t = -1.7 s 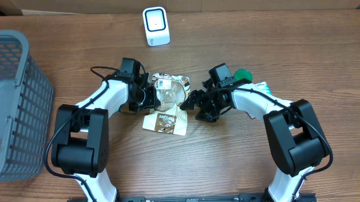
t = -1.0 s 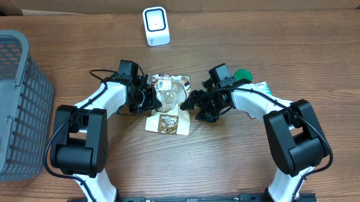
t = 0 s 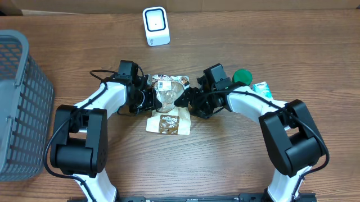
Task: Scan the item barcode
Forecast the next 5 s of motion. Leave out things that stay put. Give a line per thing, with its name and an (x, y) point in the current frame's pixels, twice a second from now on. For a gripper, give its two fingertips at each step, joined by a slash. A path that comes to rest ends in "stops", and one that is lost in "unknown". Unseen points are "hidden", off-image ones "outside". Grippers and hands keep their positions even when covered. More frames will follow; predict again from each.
beige snack pouch with brown label: (169, 104) (167, 104) (165, 104) (171, 105) (186, 98) (184, 99) (180, 97) (179, 95) (180, 96) (186, 93) (183, 74)
robot's left gripper: (157, 107)/(157, 107) (157, 107)/(157, 107) (157, 107)/(157, 107) (143, 105)/(143, 105) (115, 90)/(120, 88) (101, 94)/(125, 86) stops
robot's right gripper: (177, 105)/(190, 113) (167, 106)/(174, 110) (166, 106)/(169, 107) (174, 106)/(174, 106) (188, 100)/(188, 100) (186, 101)/(186, 101) (183, 100)/(183, 100) (182, 97)/(182, 97) (182, 99)/(182, 99) (186, 97)/(186, 97) (196, 42)/(196, 42)

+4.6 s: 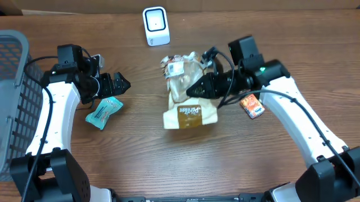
beige snack pouch with brown label: (188, 92) (182, 70) (176, 48) (170, 26) (170, 24) (167, 25) hidden (286, 54) (285, 70) (284, 89) (279, 104)
robot's right gripper: (189, 93)/(189, 93) (194, 35)/(194, 35) (186, 9)/(186, 9) (178, 26)/(178, 26) (181, 25)/(181, 25) (176, 27)/(176, 27) (185, 26)/(185, 26) (283, 47)/(283, 47) (290, 85)/(290, 85) (288, 97)/(288, 97) (284, 106)/(287, 107)

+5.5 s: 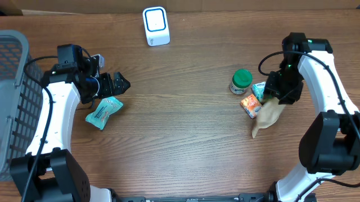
beige snack pouch with brown label: (270, 110) (262, 113) stops
teal wipes packet: (104, 112) (104, 112) (104, 112) (104, 112) (104, 112) (104, 112) (107, 113) (108, 112) (108, 112) (108, 112) (113, 108)
robot's left gripper: (100, 94)/(125, 86) (101, 94)/(125, 86) (101, 94)/(125, 86) (101, 94)/(125, 86) (98, 105)/(99, 105) (98, 109)/(99, 109) (134, 106)/(134, 106) (151, 109)/(151, 109) (118, 99)/(118, 99) (100, 115)/(100, 114) (106, 118)/(106, 118)
robot's right gripper: (264, 98)/(277, 103) (259, 70)/(271, 75) (223, 67)/(237, 69) (214, 70)/(229, 70) stops

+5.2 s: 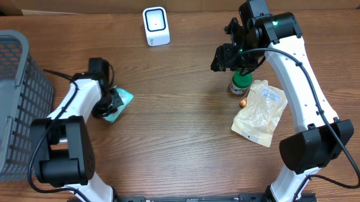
teal wipes packet: (116, 104) (157, 98) (155, 100) (154, 101) (154, 100) (154, 99) (152, 99) (151, 99) (151, 99) (155, 100) (169, 94)
robot's left gripper: (113, 112)/(113, 112) (149, 104)/(149, 104) (139, 92)/(139, 92) (139, 97)/(139, 97) (142, 103)/(142, 103) (136, 102)/(136, 102) (134, 104)/(134, 104) (134, 105)/(134, 104) (134, 104)/(134, 104) (135, 104)/(135, 104) (122, 110)/(128, 108)
robot's right gripper: (214, 69)/(229, 69) (214, 69)/(229, 69) (204, 64)/(219, 63) (176, 77)/(190, 74) (171, 84)/(183, 81) (181, 87)/(194, 84) (191, 87)/(204, 85) (180, 83)/(194, 81) (158, 92)/(170, 90) (155, 93)/(155, 93) (175, 86)/(175, 86)

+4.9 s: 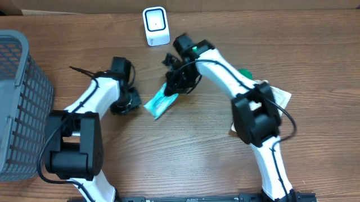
teal wipes packet: (163, 101) (186, 82) hidden (179, 103) (179, 103) (179, 103) (179, 103) (175, 104) (165, 107) stops
robot's left gripper: (128, 111)/(133, 108) (119, 100)/(127, 97) (120, 99)/(129, 96) (105, 90)/(118, 85) (103, 90)/(119, 84) (100, 91)/(123, 83) (99, 90)/(123, 82) (99, 90)/(123, 82) (99, 90)/(123, 82) (99, 90)/(123, 82) (115, 90)/(123, 85)
robot's right gripper: (169, 93)/(169, 93) (194, 75)/(194, 75) (201, 72)/(201, 72) (177, 97)/(182, 94) (153, 115)/(165, 105) (200, 81)/(214, 78) (204, 88)/(212, 87) (194, 97)/(197, 96) (189, 107)/(193, 106) (195, 94)/(206, 93) (191, 100)/(202, 99)

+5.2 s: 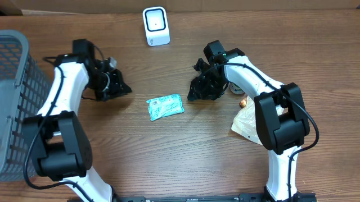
teal wipes packet: (165, 107) (165, 107) (165, 107) (165, 107) (165, 107) (165, 106) (166, 105) (182, 95) (187, 91) stops
robot's left gripper: (129, 93)/(129, 93) (157, 102)/(157, 102) (153, 107)/(153, 107) (153, 108)/(154, 108) (154, 108)/(154, 108) (154, 108)/(154, 108) (153, 108)/(155, 108) (133, 102)/(144, 98) (89, 91)/(113, 77) (82, 92)/(106, 78) (81, 92)/(105, 79)
robot's right gripper: (190, 99)/(201, 98) (190, 99)/(201, 98) (190, 100)/(202, 99) (189, 100)/(200, 100) (178, 103)/(189, 104) (169, 106)/(178, 107) (175, 106)/(175, 106) (192, 94)/(192, 94) (198, 92)/(198, 92) (201, 91)/(201, 91) (202, 91)/(202, 91)

